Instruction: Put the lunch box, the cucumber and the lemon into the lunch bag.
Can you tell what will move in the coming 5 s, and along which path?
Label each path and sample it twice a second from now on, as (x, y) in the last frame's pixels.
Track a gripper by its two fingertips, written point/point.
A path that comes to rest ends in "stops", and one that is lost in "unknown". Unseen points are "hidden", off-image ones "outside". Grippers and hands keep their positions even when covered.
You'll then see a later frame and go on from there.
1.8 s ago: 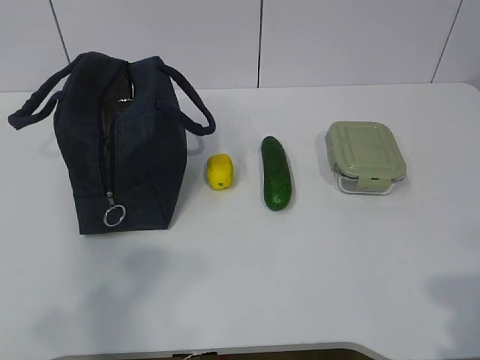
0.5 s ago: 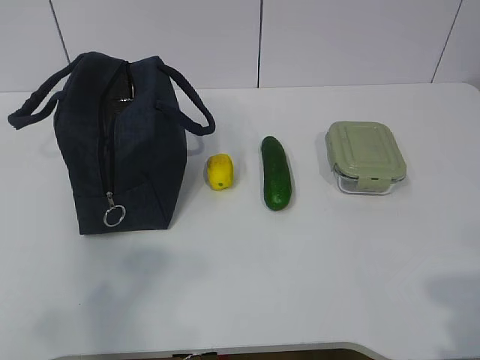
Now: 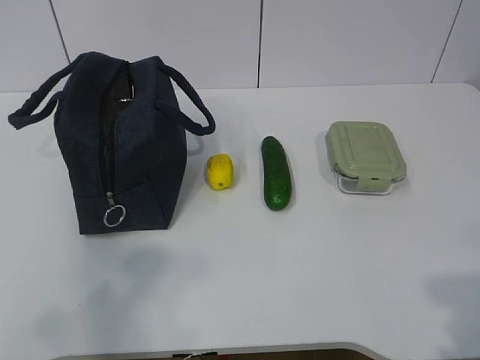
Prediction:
robot's right gripper: outside outside outside outside (378, 27)/(409, 49) (315, 19)/(334, 50) (378, 73)/(394, 96) (410, 115)/(427, 135) (399, 126)/(415, 145) (394, 132)/(408, 151) (391, 132)/(404, 152)

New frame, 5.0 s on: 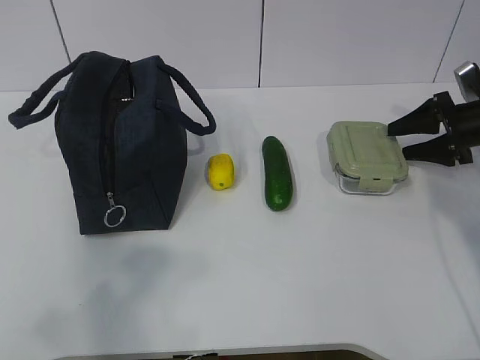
robot's right gripper: (391, 132)/(404, 152) (389, 132)/(402, 153) (385, 136)/(399, 157) (379, 137)/(392, 158) (378, 137)/(392, 158) (373, 138)/(387, 159) (375, 145)/(388, 161) (375, 145)/(386, 160) stops

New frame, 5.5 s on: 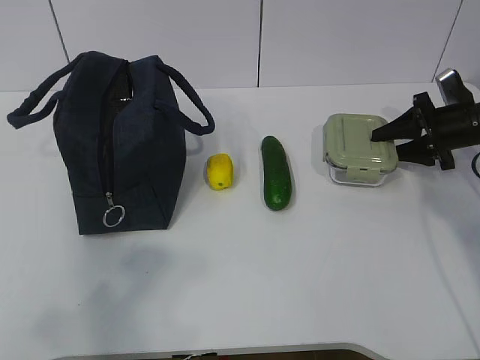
navy lunch bag: (119, 143) (119, 143) (119, 143) (119, 143) (119, 143) (119, 143) (119, 143) (132, 143) (142, 143) (147, 143) (152, 143)
lunch box with green lid: (360, 149) (352, 128) (344, 106) (337, 71) (292, 47) (253, 32) (218, 35) (197, 39) (182, 55) (176, 86) (170, 118)
yellow lemon: (220, 172) (220, 172) (220, 172) (220, 172) (220, 172) (220, 172) (220, 172) (220, 172) (222, 171) (229, 170) (235, 169)
robot's left gripper: outside outside outside outside (8, 40)/(30, 25) (46, 76)/(67, 62) (74, 100)/(94, 86) (104, 93)/(106, 91) (114, 95)/(114, 95) (116, 93)/(116, 93) (118, 90)/(118, 90)
robot's right gripper: (374, 137)/(383, 152) (356, 121)/(365, 137) (361, 96)/(369, 113) (356, 62)/(364, 80) (311, 35)/(318, 55) (271, 16)/(279, 37) (239, 18)/(248, 40) (214, 21)/(225, 43) (189, 27)/(202, 49) (192, 71)/(205, 88) (183, 106)/(199, 116)

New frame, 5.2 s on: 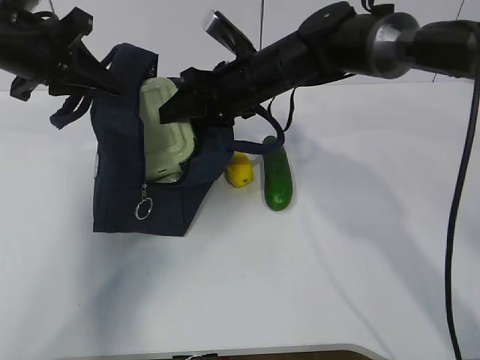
navy lunch bag: (155, 143) (149, 145) (144, 146) (136, 149) (129, 151) stops
lunch box with green lid: (168, 130) (160, 134) (151, 148) (140, 159) (132, 162) stops
robot's left gripper: (118, 90)/(119, 89) (119, 90)/(119, 90) (115, 96)/(115, 96) (109, 103)/(109, 103) (101, 106)/(101, 106) stops
robot's right gripper: (167, 116)/(184, 123) (151, 120)/(169, 121) (140, 117)/(160, 118) (161, 104)/(179, 99) (220, 83)/(241, 79) (272, 97)/(298, 96) (263, 132)/(297, 135) (260, 150)/(293, 153) (258, 149)/(291, 152) (260, 153)/(290, 156) (264, 156)/(285, 157)

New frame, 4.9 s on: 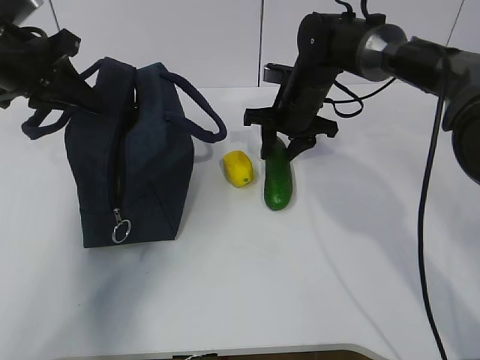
navy lunch bag: (127, 151) (127, 151) (127, 151) (127, 151) (134, 147) (151, 137) (151, 137) (149, 138) (138, 143) (114, 146) (94, 149)
lunch box with green lid: (131, 163) (131, 163) (131, 163) (131, 163) (137, 160) (155, 154) (155, 154) (152, 154) (142, 157) hidden hidden
green cucumber: (277, 173) (274, 133) (270, 93) (232, 82) (187, 60) (168, 72) (163, 106) (159, 130) hidden hidden hidden
robot's left gripper: (102, 108)/(102, 108) (102, 108)/(102, 108) (102, 108)/(102, 108) (102, 108)/(102, 108) (109, 100)/(109, 100) (121, 79)/(121, 79) (121, 78)/(122, 78) (120, 80)/(120, 80) (108, 92)/(108, 92) (69, 94)/(69, 94) (43, 97)/(43, 97)
robot's right gripper: (264, 156)/(285, 157) (265, 150)/(286, 152) (258, 73)/(279, 76) (224, 58)/(244, 68) (176, 31)/(195, 50) (154, 40)/(174, 57) (151, 99)/(172, 110) (139, 94)/(164, 110) (139, 61)/(166, 76) (177, 48)/(205, 53) (185, 51)/(213, 53)

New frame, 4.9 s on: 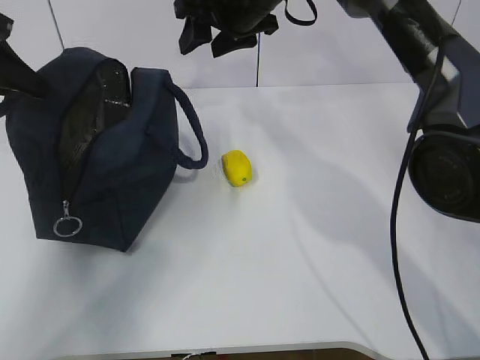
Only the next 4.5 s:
navy lunch bag: (95, 148) (92, 151) (89, 153) stops
yellow lemon: (238, 169) (238, 169) (238, 169) (238, 169) (238, 169) (238, 169) (238, 169) (238, 169) (240, 168) (240, 158)
robot's left gripper: (45, 92)/(45, 92) (37, 106)/(37, 106) stops
robot's right gripper: (184, 51)/(212, 53) (189, 74)/(216, 75) (219, 105)/(246, 101) (223, 134)/(252, 129) (223, 153)/(257, 146) (222, 159)/(254, 152) (221, 165)/(252, 158) (220, 167)/(251, 161) (224, 166)/(247, 162) (226, 168)/(246, 164)

